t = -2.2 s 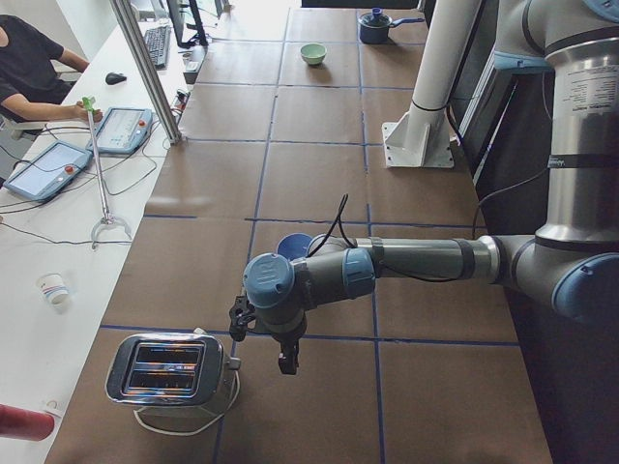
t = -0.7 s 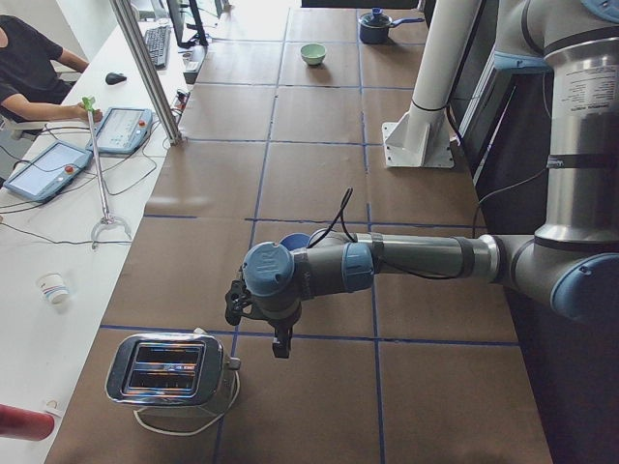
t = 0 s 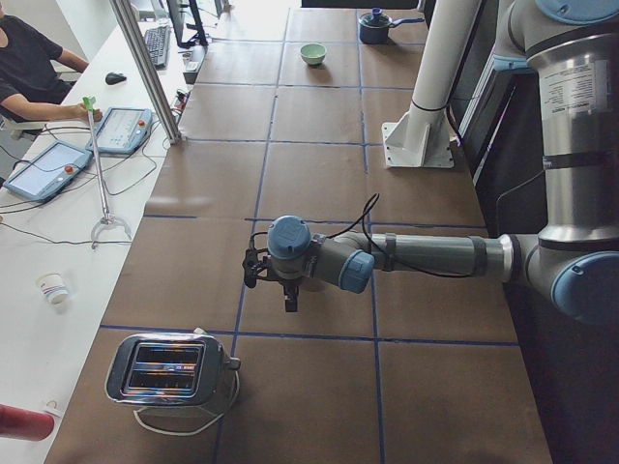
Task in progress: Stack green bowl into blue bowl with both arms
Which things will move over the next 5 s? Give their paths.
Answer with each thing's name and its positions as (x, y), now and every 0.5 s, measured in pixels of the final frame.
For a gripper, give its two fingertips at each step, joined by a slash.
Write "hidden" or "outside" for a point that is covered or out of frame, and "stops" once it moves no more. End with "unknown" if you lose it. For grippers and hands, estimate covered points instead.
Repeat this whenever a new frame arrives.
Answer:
blue bowl: hidden hidden hidden hidden (295, 253) (287, 211) (287, 174) (301, 145) (307, 136) stops
left gripper: (291, 311)/(292, 304) (301, 301)/(302, 293) (303, 294)/(304, 287) (305, 288)/(305, 280) (306, 279)/(306, 272) (297, 235)/(298, 228) (296, 194)/(298, 188) (308, 158)/(310, 153) (313, 148)/(315, 143) stops

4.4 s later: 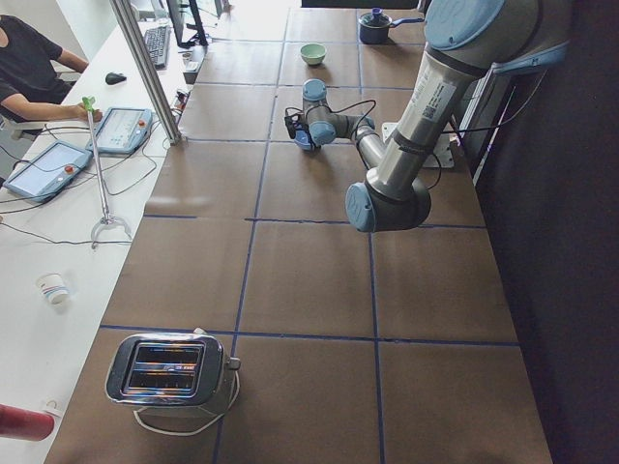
green bowl: (312, 54) (312, 54) (312, 54) (312, 54) (312, 54) (312, 54) (312, 54) (301, 60) (286, 67) hidden hidden
left gripper: (314, 149)/(316, 144) (311, 149)/(313, 144) (308, 149)/(309, 145) (306, 149)/(306, 146) (305, 153)/(306, 149) (305, 155)/(306, 151) (305, 156)/(306, 153) (301, 164)/(302, 160) (296, 172)/(297, 168) (286, 187)/(287, 183) (272, 207)/(272, 202)
right gripper: outside outside outside (314, 26)/(314, 23) (315, 38)/(315, 35) (316, 44)/(316, 41) (315, 46)/(315, 43) (305, 53)/(305, 49) (293, 60)/(293, 57) (294, 78)/(294, 74) (306, 103)/(306, 99)

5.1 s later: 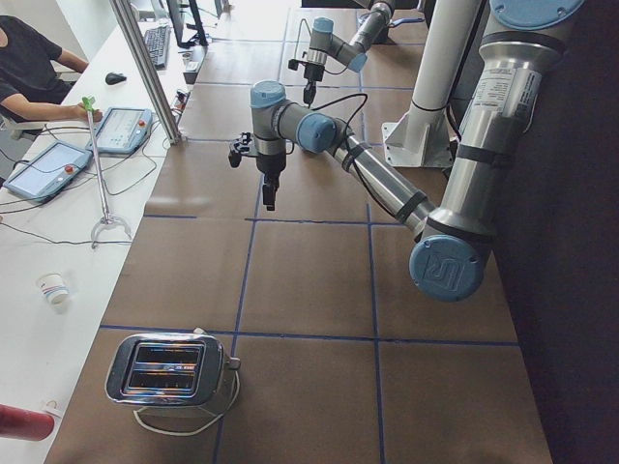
left gripper: (270, 210)/(270, 205) (267, 214)/(266, 209) (264, 218)/(262, 213) (263, 219)/(260, 214) (260, 258)/(260, 252) (256, 301)/(260, 295) (252, 344)/(260, 338) (257, 356)/(265, 350) (263, 360)/(271, 354) stops
right gripper: (308, 106)/(308, 102) (308, 110)/(308, 106) (307, 114)/(307, 110) (295, 109)/(300, 106) (294, 81)/(298, 78) (293, 51)/(296, 48) (293, 21)/(293, 18) outside outside outside outside

